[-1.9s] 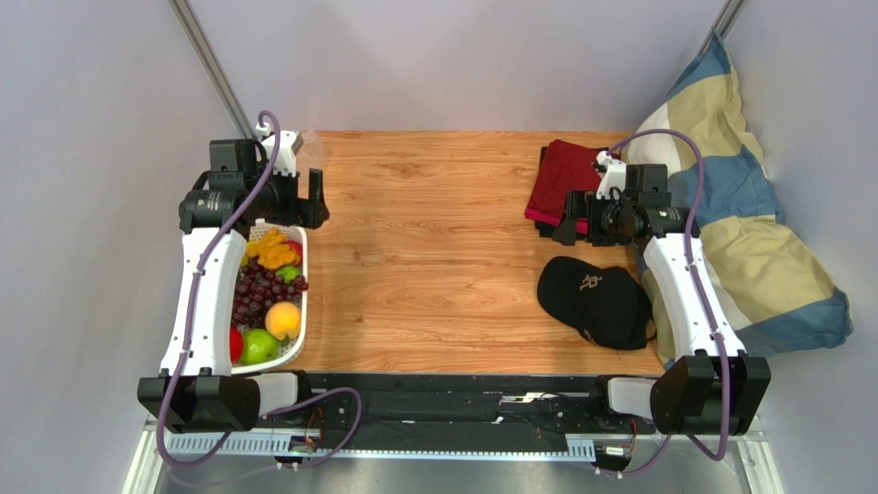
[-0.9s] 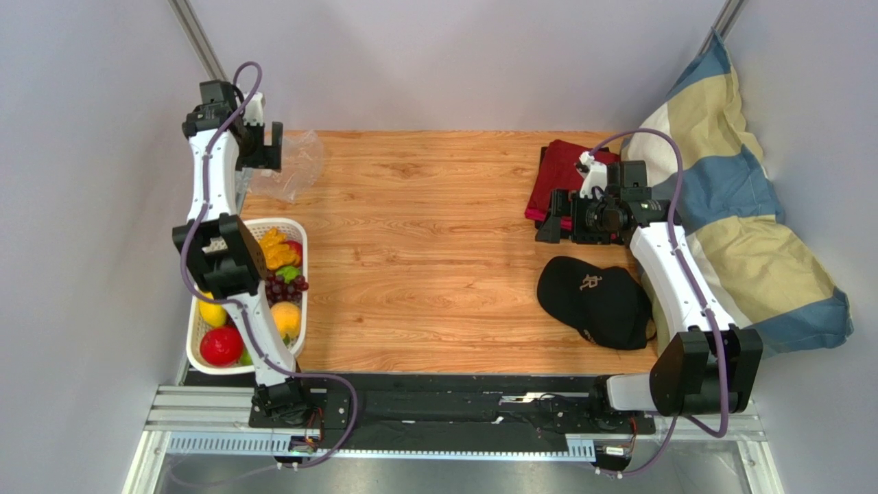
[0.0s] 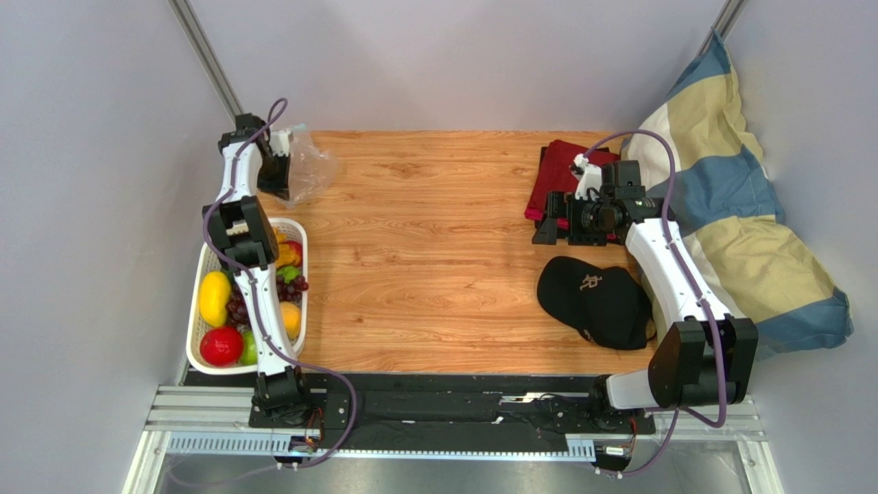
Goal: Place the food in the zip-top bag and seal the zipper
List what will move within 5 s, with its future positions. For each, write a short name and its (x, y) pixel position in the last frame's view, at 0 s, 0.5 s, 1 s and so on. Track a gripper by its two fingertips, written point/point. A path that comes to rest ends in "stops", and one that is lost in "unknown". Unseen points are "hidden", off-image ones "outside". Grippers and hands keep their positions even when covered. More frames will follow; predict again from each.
clear zip-top bag with blue zipper: (305, 166) (391, 185) (436, 249) (442, 262) (463, 238) (461, 269) (479, 284) (471, 285) (466, 281) (460, 253) (455, 224)
robot's left gripper: (289, 198)/(289, 198) (357, 209)/(357, 209) (400, 263)/(400, 263) (402, 254)/(402, 254) (389, 246)/(399, 264) (342, 192)/(375, 214) (393, 229)/(416, 251) (448, 274)/(465, 288) (445, 268)/(445, 268) (441, 250)/(441, 250) (447, 219)/(447, 219)
robot's right gripper: (534, 240)/(568, 241) (532, 238)/(564, 239) (511, 215)/(536, 222) (475, 234)/(488, 245) (477, 238)/(477, 238) (491, 249)/(491, 249) (494, 291)/(494, 291) (482, 287)/(482, 287) (481, 290)/(480, 289) (493, 287)/(507, 248) (478, 229)/(503, 227)

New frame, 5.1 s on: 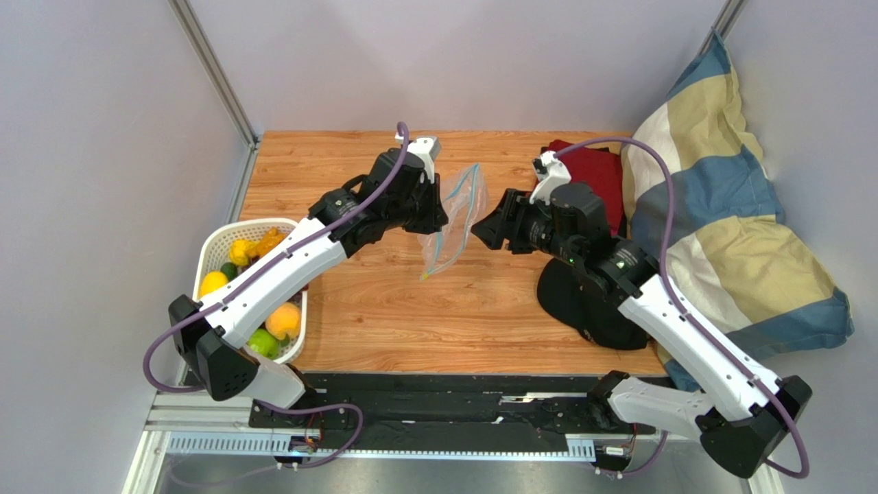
clear zip-top bag with blue zipper: (454, 220) (461, 220) (458, 226) (466, 274) (466, 281) (462, 283) (461, 285) (462, 285) (461, 282) stops
robot's left gripper: (448, 219)/(448, 219) (453, 218)/(453, 218) (411, 218)/(411, 218) (419, 268)/(420, 269) (398, 270)/(423, 283) (310, 256)/(341, 280) (217, 287)/(255, 314) (215, 329)/(245, 361) (206, 337)/(232, 371) (211, 331)/(235, 365) (207, 297)/(231, 323)
robot's right gripper: (474, 227)/(495, 228) (461, 226)/(476, 231) (506, 235)/(506, 235) (489, 262)/(489, 262) (478, 266)/(478, 266) (475, 274)/(475, 274) (473, 277)/(473, 277) (476, 276)/(476, 276) (475, 273)/(475, 273) stops

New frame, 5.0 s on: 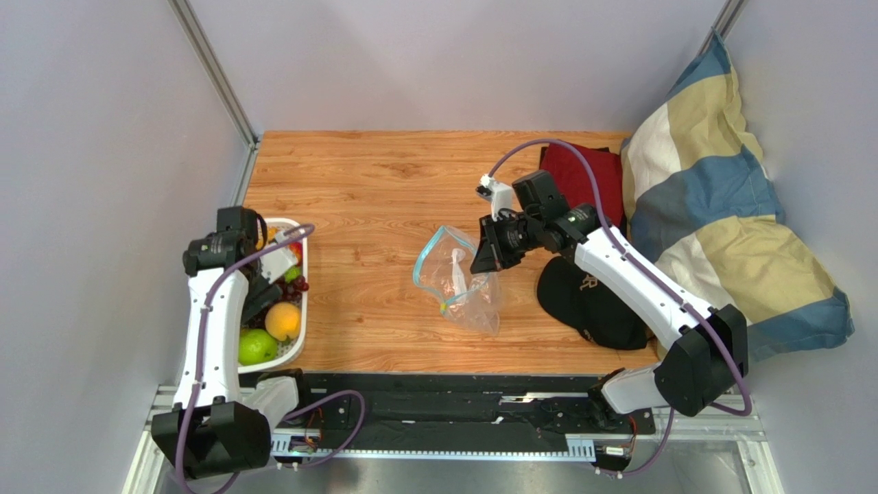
clear zip-top bag with blue zipper: (458, 279) (426, 265) (411, 275) (410, 276) (416, 274) (417, 274) (418, 274) (418, 274) (418, 271) (416, 265) (414, 259)
round red fruit: hidden (310, 209) (398, 240) (414, 285) (427, 295) (427, 295) (430, 294) (431, 294) (428, 292) (427, 287) (421, 281)
lumpy orange food piece: (274, 250) (274, 250) (274, 250) (274, 250) (274, 250) (274, 250) (274, 250) (276, 250) (274, 232) (297, 186) (382, 223)
robot's left gripper: (207, 297)/(231, 323) (299, 199)/(325, 223) (390, 228)/(407, 250) (383, 231)/(408, 253) (274, 231)/(310, 242) (260, 240)/(289, 254) (269, 241)/(295, 259) (274, 246)/(290, 259) (266, 228)/(272, 233) (291, 171)/(299, 174) (372, 208)/(378, 208)
robot's right gripper: (472, 270)/(472, 270) (445, 259)/(445, 259) (429, 260)/(429, 260) (428, 261)/(428, 261) (430, 265)/(430, 265) (431, 265)/(431, 265) (434, 266)/(434, 266) (434, 264)/(434, 264) (433, 261)/(433, 261) (431, 256)/(431, 256) (424, 248)/(424, 248)

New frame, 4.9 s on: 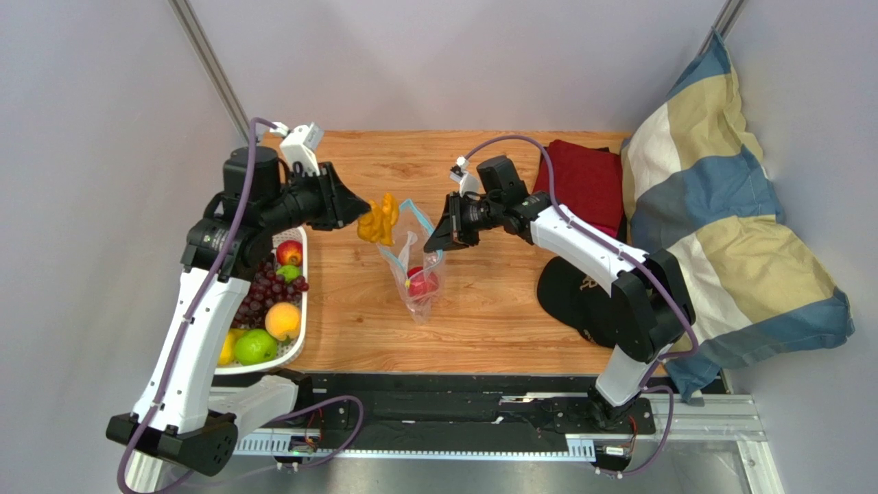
lumpy orange food piece: (379, 221) (406, 239) (415, 260) (417, 263) (416, 263) (417, 263) (419, 263) (420, 263) (420, 263) hidden (419, 270)
bunch of dark red grapes: (273, 290) (273, 290) (273, 290) (273, 290) (273, 290) (273, 288) (273, 281) (268, 239) (359, 215) (413, 240) (414, 258)
robot's left gripper: (364, 205)/(370, 205) (394, 222)/(400, 222) (351, 197)/(383, 212) (269, 224)/(292, 252) (268, 277)/(276, 308) (272, 269)/(276, 299) (271, 282)/(271, 282) (268, 230)/(268, 230) (373, 197)/(373, 197) (433, 236)/(433, 236) (409, 243)/(424, 262)

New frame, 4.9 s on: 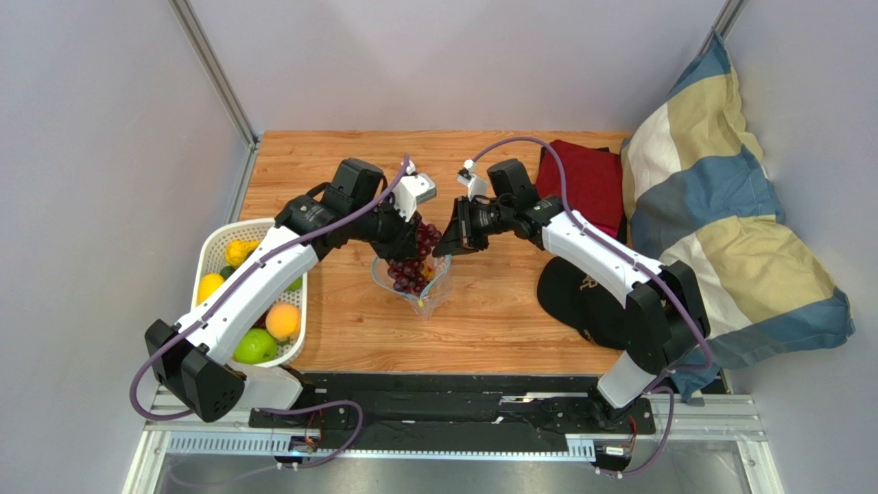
bunch of dark red grapes: (414, 258) (415, 260) (415, 262) (420, 268) stops
yellow mango: (214, 298) (214, 298) (214, 298) hidden (214, 298) hidden hidden hidden (276, 213) (355, 209) (422, 222)
robot's left gripper: (415, 249)/(419, 254) (392, 224)/(414, 248) (377, 269)/(384, 273) (373, 250)/(383, 259) (274, 241)/(310, 254) (194, 291)/(235, 301) (202, 292)/(239, 300) (209, 293)/(242, 299) (222, 253)/(245, 257) (362, 182)/(379, 196) (423, 207)/(438, 221)

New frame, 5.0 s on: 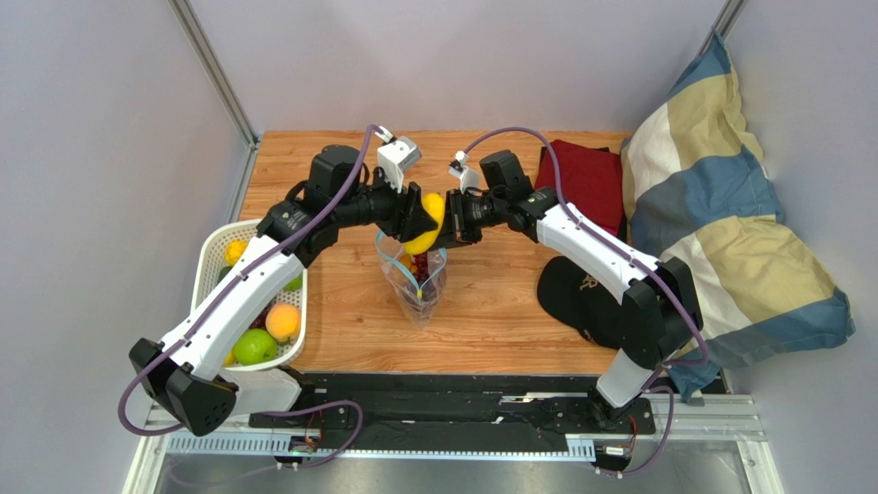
yellow mango: (424, 224) (408, 259) (405, 258) (405, 258) (407, 257) (407, 257) (407, 257) (405, 259) stops
small green fruit: (288, 276) (288, 276) (288, 276) (288, 276) (288, 276) (281, 259) (346, 215) (405, 235) (420, 278) (420, 292) (420, 292)
robot's left gripper: (422, 210)/(437, 224) (373, 211)/(403, 231) (277, 256)/(308, 270) (273, 266)/(294, 283) (278, 268)/(295, 285) (271, 263)/(287, 278) (314, 186)/(332, 207) (403, 226)/(414, 246) (390, 238)/(407, 267) (279, 208)/(307, 218) (266, 230)/(291, 239)

